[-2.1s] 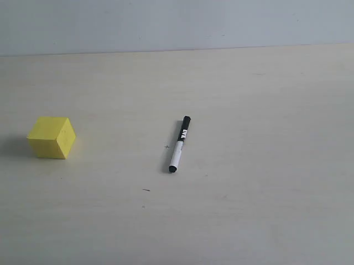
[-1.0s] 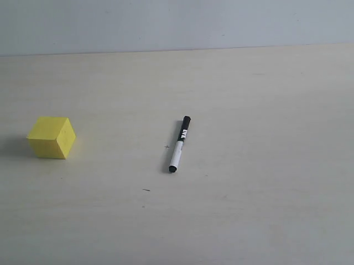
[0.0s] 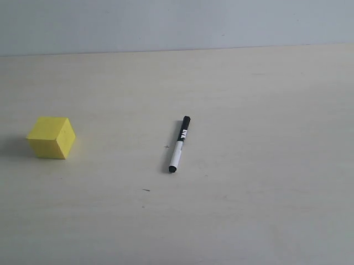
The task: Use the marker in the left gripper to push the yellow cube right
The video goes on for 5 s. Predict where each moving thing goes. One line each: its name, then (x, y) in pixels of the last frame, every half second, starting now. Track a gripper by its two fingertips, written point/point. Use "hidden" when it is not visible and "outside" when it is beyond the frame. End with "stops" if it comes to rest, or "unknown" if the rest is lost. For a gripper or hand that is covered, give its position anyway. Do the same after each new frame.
black and white marker: (180, 144) (180, 144) (180, 144) (180, 144) (180, 144) (180, 144) (180, 144) (185, 134) (140, 89) (60, 50) (6, 95)
robot's left gripper: outside outside (31, 81)/(33, 81) (149, 105)/(177, 108) (163, 138)/(189, 142) (165, 151)/(191, 154) (170, 145)/(195, 149) (172, 155)/(181, 157) (163, 73)/(169, 81) (22, 60)/(27, 70) outside

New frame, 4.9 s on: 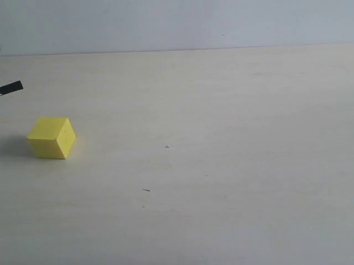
black and white marker: (7, 89) (3, 117) (6, 127) (19, 128) (27, 140) (20, 146) (29, 148) (44, 148) (73, 139) (75, 126) (76, 123)
yellow cube: (51, 137) (51, 137) (51, 137) (70, 140) (80, 142) (83, 142) (99, 140) (114, 137) (127, 132) (131, 132) (148, 132)
robot's left gripper: outside outside outside (10, 125)/(5, 133) (14, 136)/(8, 145) outside (42, 139)/(38, 148) (27, 149)/(25, 158) (49, 142)/(48, 151) (80, 128)/(77, 137) (65, 123)/(62, 131)

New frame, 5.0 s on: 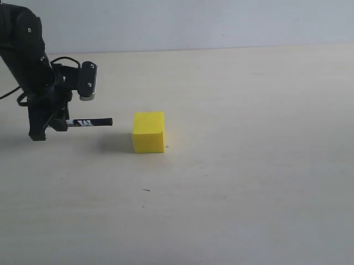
black and white marker: (76, 123) (117, 126) (90, 126) (134, 135) (117, 130) (153, 136) (113, 135) (140, 129) (172, 130) (160, 130) (170, 123)
yellow cube: (148, 132) (170, 132) (170, 132) (184, 132) (189, 132) (202, 127) (202, 127) (206, 127) (221, 129) (223, 129) (236, 126)
robot's left gripper: (65, 123)/(62, 131) (105, 124)/(103, 133) (78, 127)/(77, 135) (122, 132)/(120, 141) (104, 131)/(103, 140) (139, 136)/(139, 144) (103, 133)/(102, 142) (118, 127)/(116, 135) (167, 126)/(165, 135) (138, 131)/(137, 139) (173, 121)/(173, 130)

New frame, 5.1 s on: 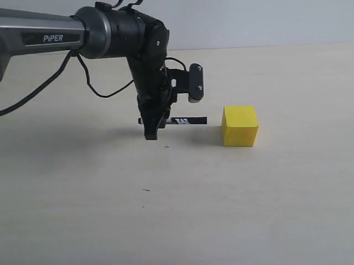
black and white marker: (173, 121) (167, 116) (162, 111) (168, 120) (172, 127) (178, 132) (195, 130) (176, 121) (192, 119) (201, 119) (199, 126)
yellow cube: (240, 126) (240, 126) (240, 126) (240, 126) (240, 126) (242, 126) (253, 127) (258, 128) (264, 127) (269, 126) (269, 126)
robot's left gripper: (162, 120)/(162, 128) (136, 114)/(135, 121) (150, 108)/(150, 116) (159, 119)/(158, 127) (155, 130)/(154, 137) (164, 132)/(164, 139) (194, 129)/(193, 137) (160, 121)/(160, 128) (204, 125)/(204, 133) (191, 116)/(191, 124) (185, 127)/(185, 135)

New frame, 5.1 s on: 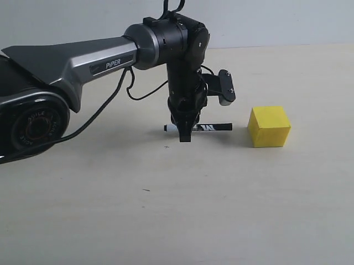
black and white marker: (198, 128) (209, 132) (211, 129) (221, 117) (195, 96) (168, 101) (154, 117) (160, 148) (163, 146) stops
yellow cube: (269, 126) (271, 126) (277, 126) (280, 126) (283, 126) stops
robot's left gripper: (185, 126)/(186, 134) (208, 130)/(208, 138) (186, 124)/(188, 132) (217, 121)/(219, 129) (183, 99)/(187, 106) (131, 102)/(139, 107) (149, 134)/(159, 135) (158, 160)/(168, 159) (160, 158)/(170, 157) (156, 159)/(173, 157) (155, 159)/(174, 157)

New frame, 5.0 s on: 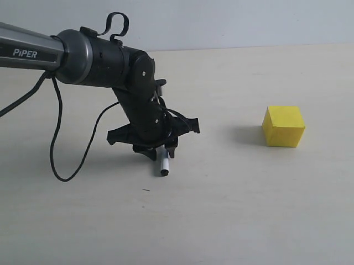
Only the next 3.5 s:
robot's left gripper: (155, 159)/(174, 157) (162, 112)/(167, 112) (194, 47)/(194, 47) (169, 68)/(169, 68) outside outside outside outside

